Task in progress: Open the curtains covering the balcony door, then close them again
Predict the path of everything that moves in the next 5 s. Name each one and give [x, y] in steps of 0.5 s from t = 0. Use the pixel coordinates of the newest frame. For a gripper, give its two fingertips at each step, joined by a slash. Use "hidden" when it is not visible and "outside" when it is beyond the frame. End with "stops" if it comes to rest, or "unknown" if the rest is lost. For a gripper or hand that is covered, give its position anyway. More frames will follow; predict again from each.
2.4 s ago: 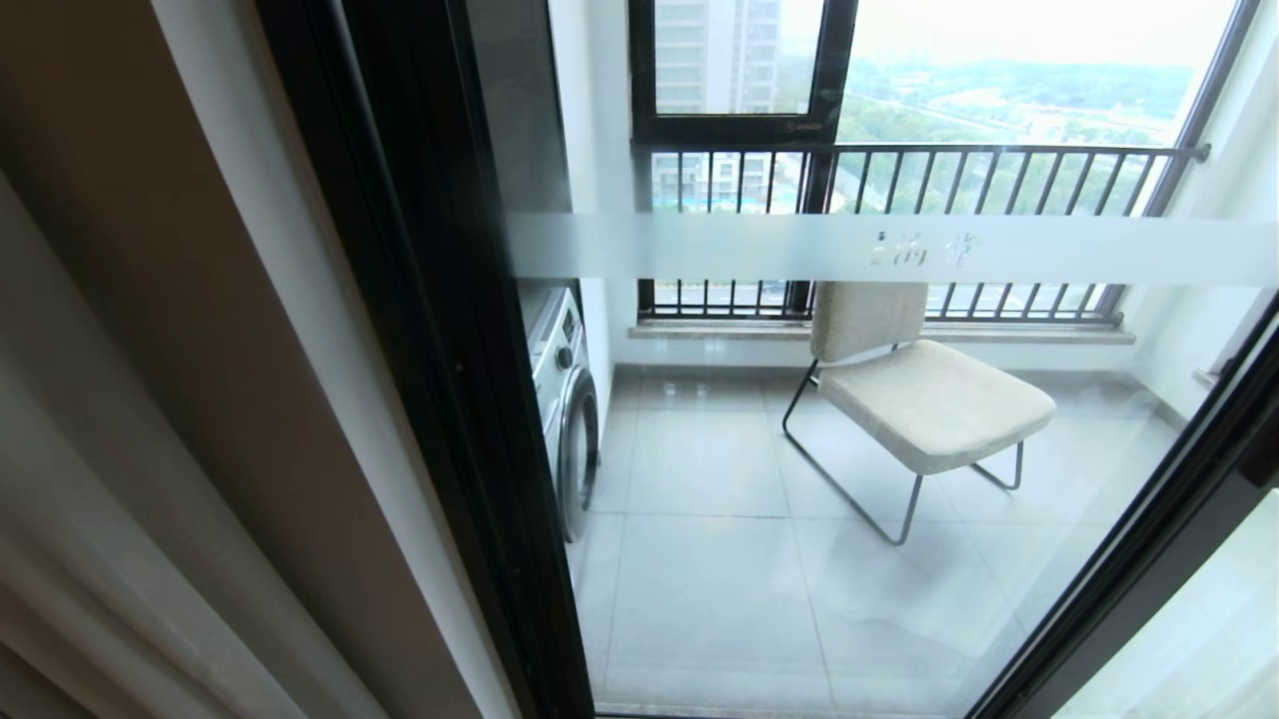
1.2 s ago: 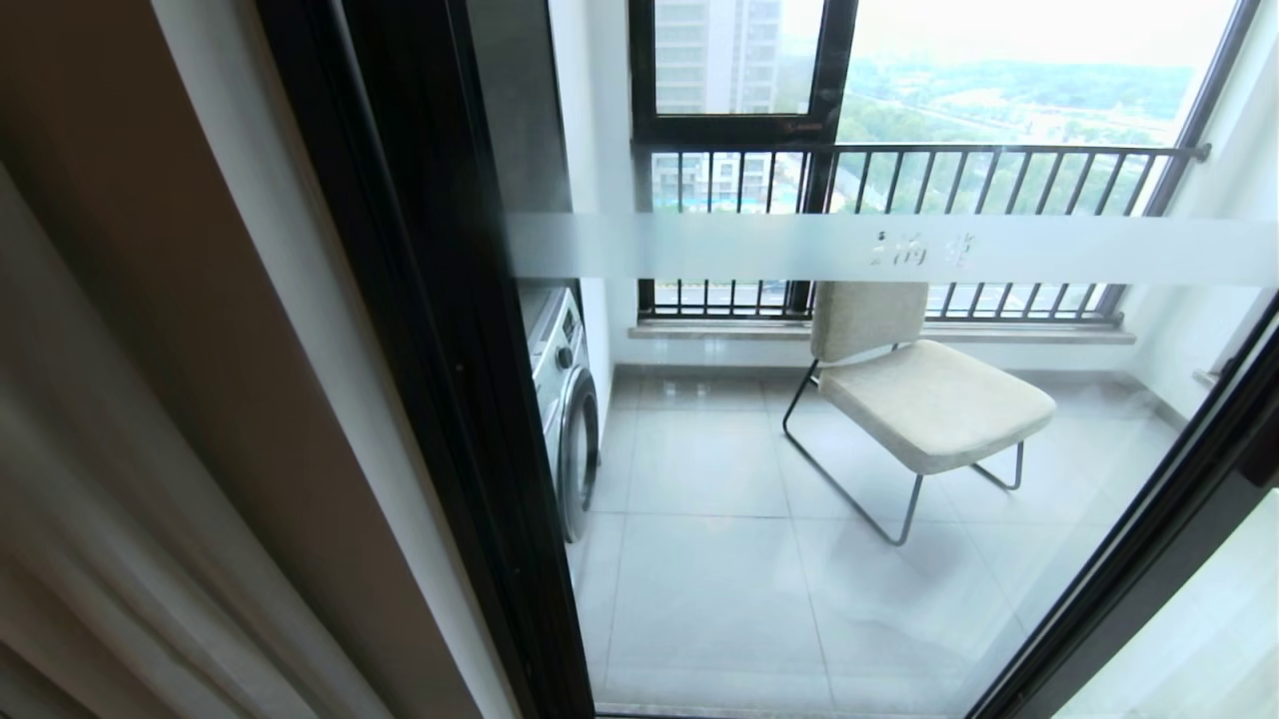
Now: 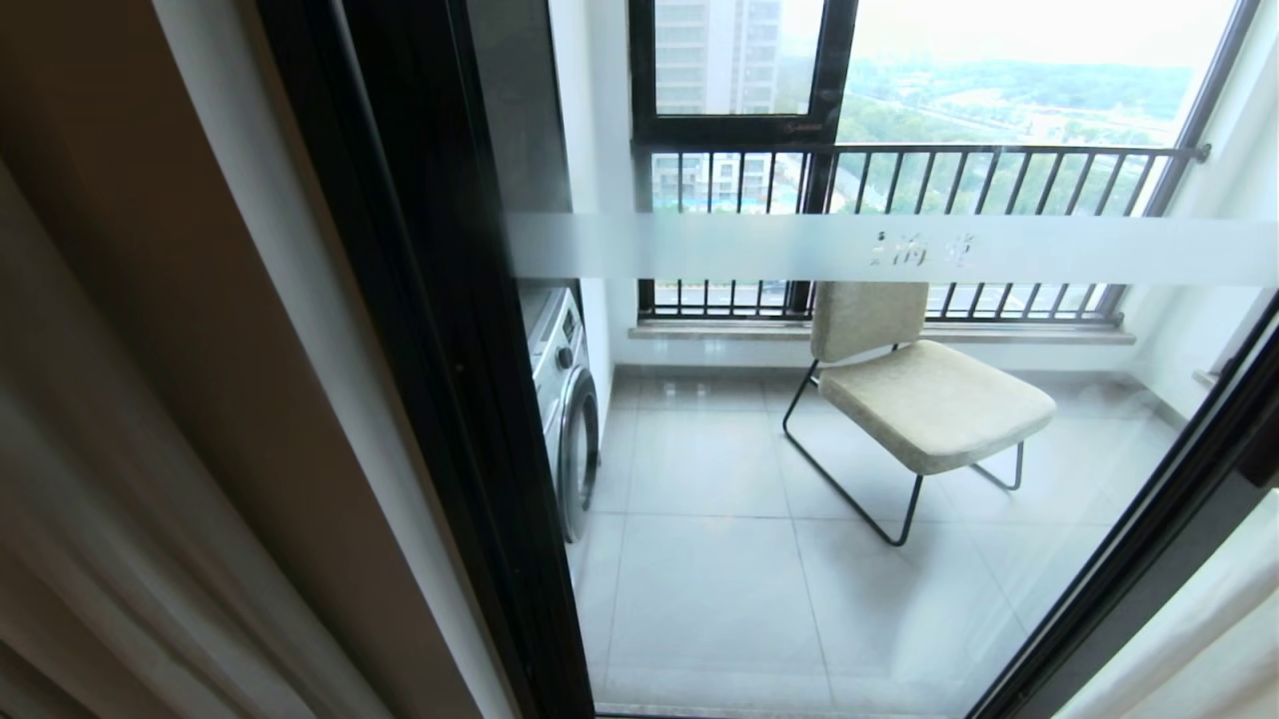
sheer white curtain: [110, 539] [111, 536] [115, 525] [120, 509] [126, 491] [135, 469] [152, 439] [174, 421] [172, 422] [165, 427] [153, 438]
left gripper: outside outside outside outside outside outside [84, 72]/[72, 48] [150, 154]/[141, 140] [118, 150]/[110, 136] [71, 156]/[63, 142] [24, 184]/[16, 170]

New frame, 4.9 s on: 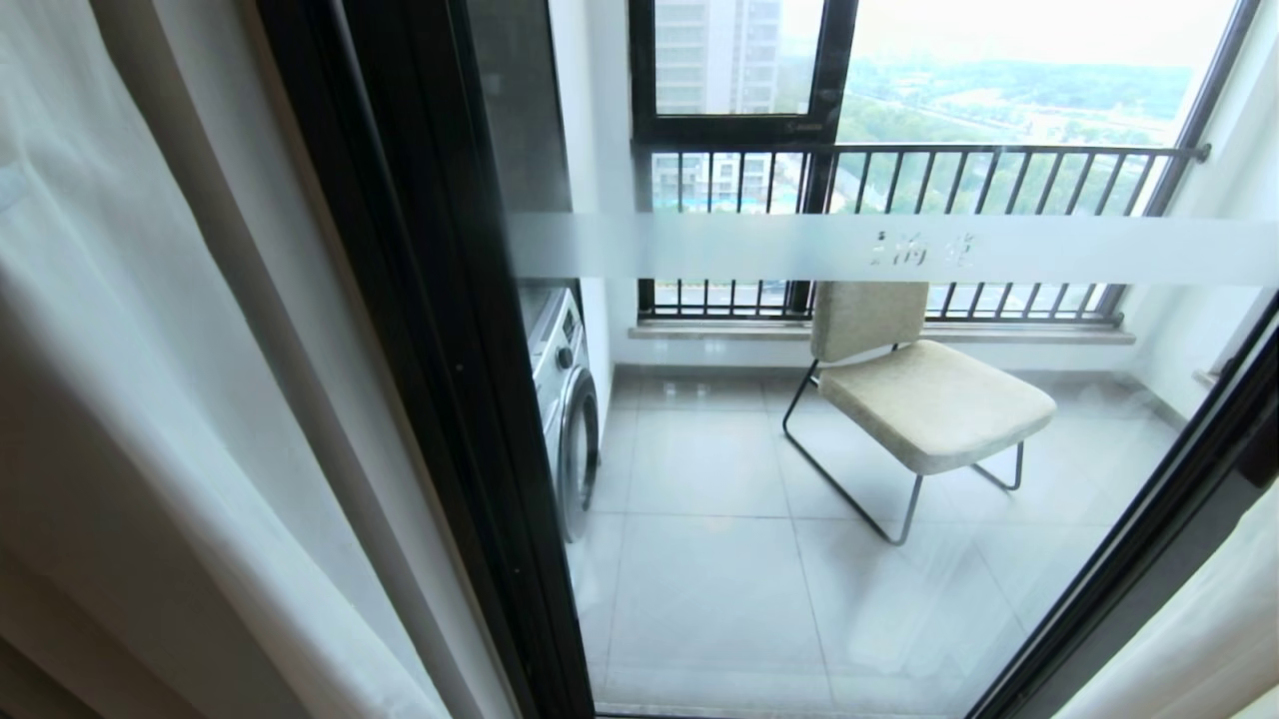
sheer white curtain: [154, 435] [150, 443] [146, 451] [144, 455] [140, 459] [127, 474] [121, 480] [127, 466] [132, 452] [134, 448] [128, 461]

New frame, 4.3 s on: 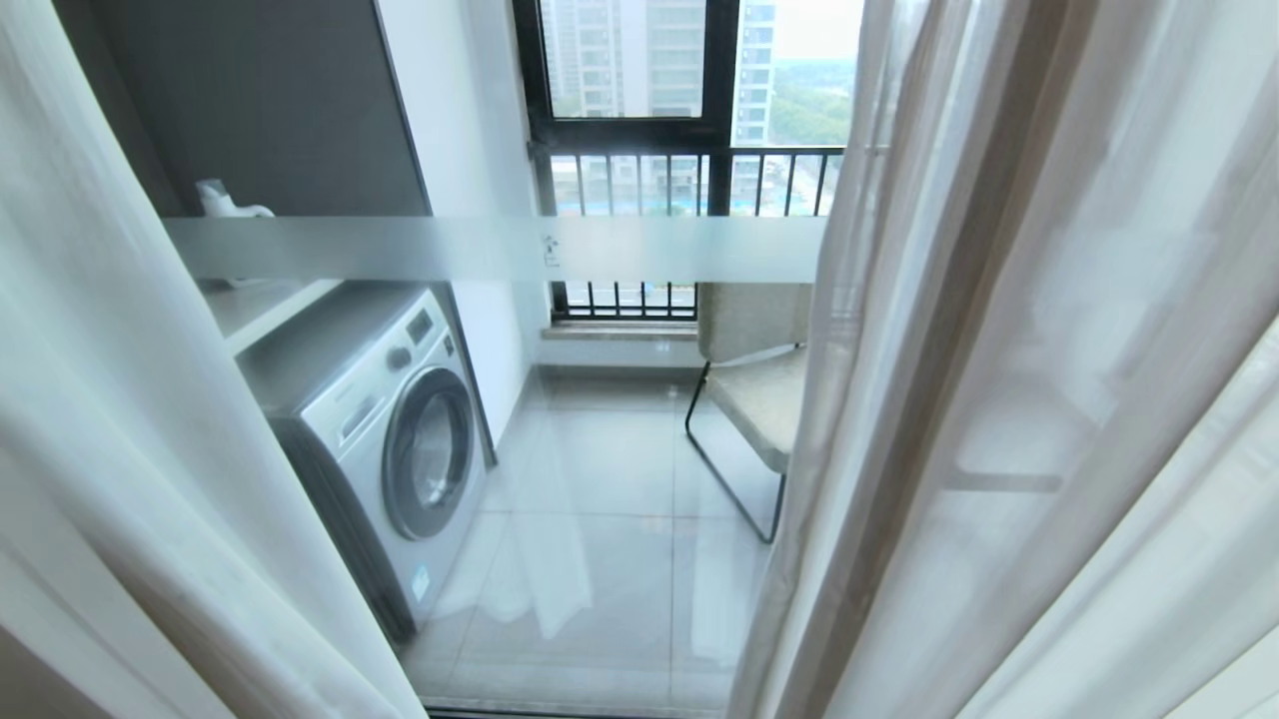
sheer white curtain: [136, 443] [130, 457] [124, 470] [121, 482] [126, 485] [135, 472] [150, 452] [157, 445] [166, 436] [180, 424] [203, 407]
left gripper: outside outside outside outside outside outside outside outside outside [88, 188]/[78, 171] [253, 184]/[243, 166]

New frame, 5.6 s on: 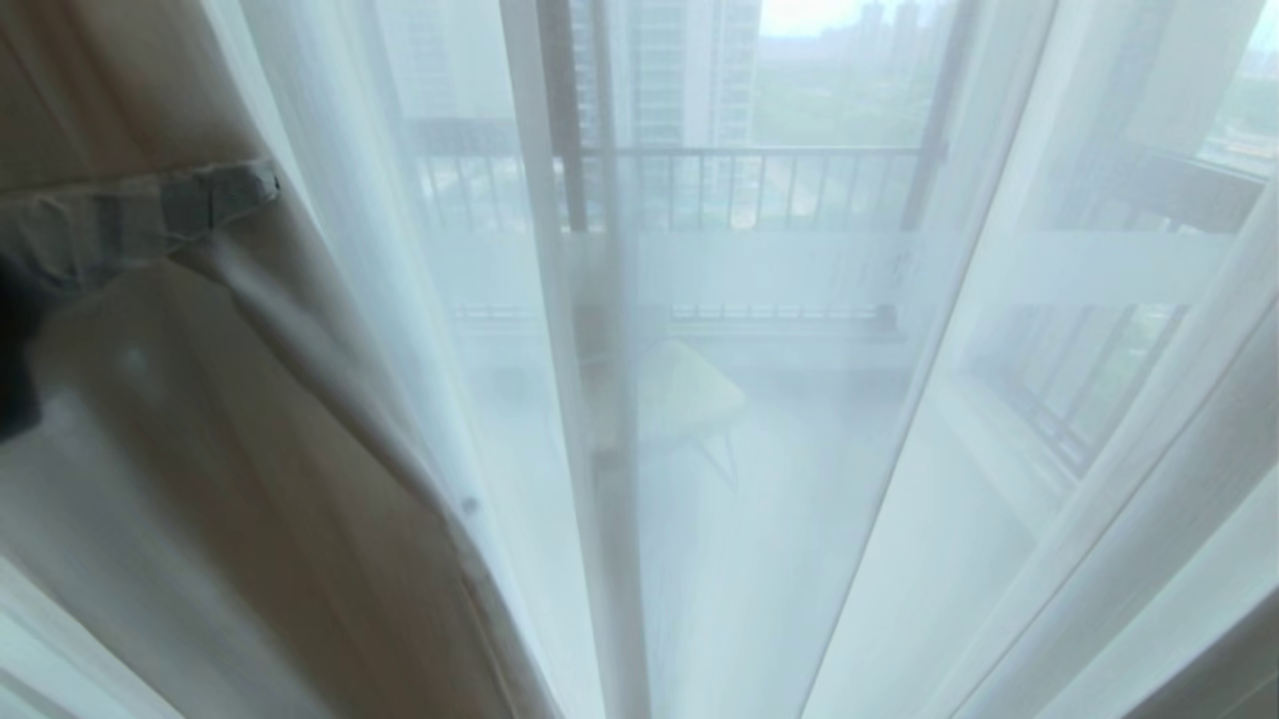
sheer white curtain: [210, 403] [191, 416] [177, 426] [166, 436] [157, 447] stops
left gripper: [280, 188]/[270, 170] [132, 176]/[120, 152] outside outside outside outside outside outside outside outside outside

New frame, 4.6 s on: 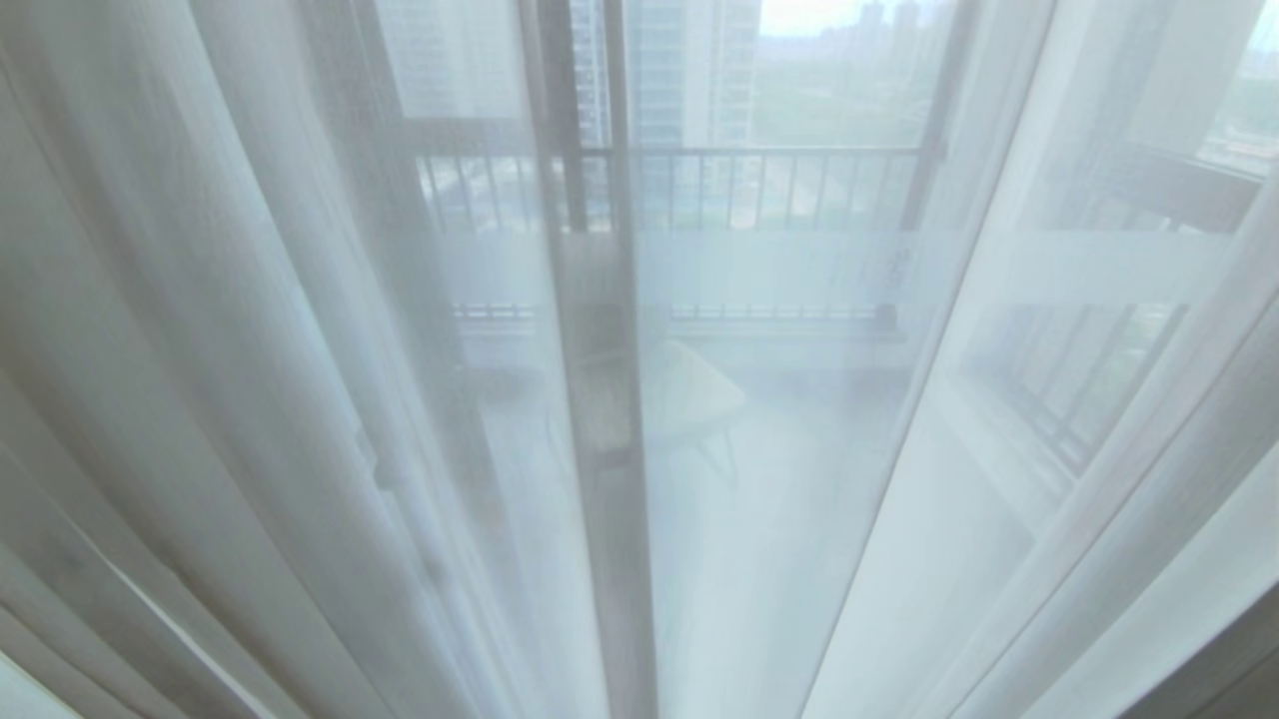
sheer white curtain: [156, 449] [156, 449] [156, 449] [154, 453] [142, 471] [131, 488] [100, 542] [80, 577] [70, 592] stops

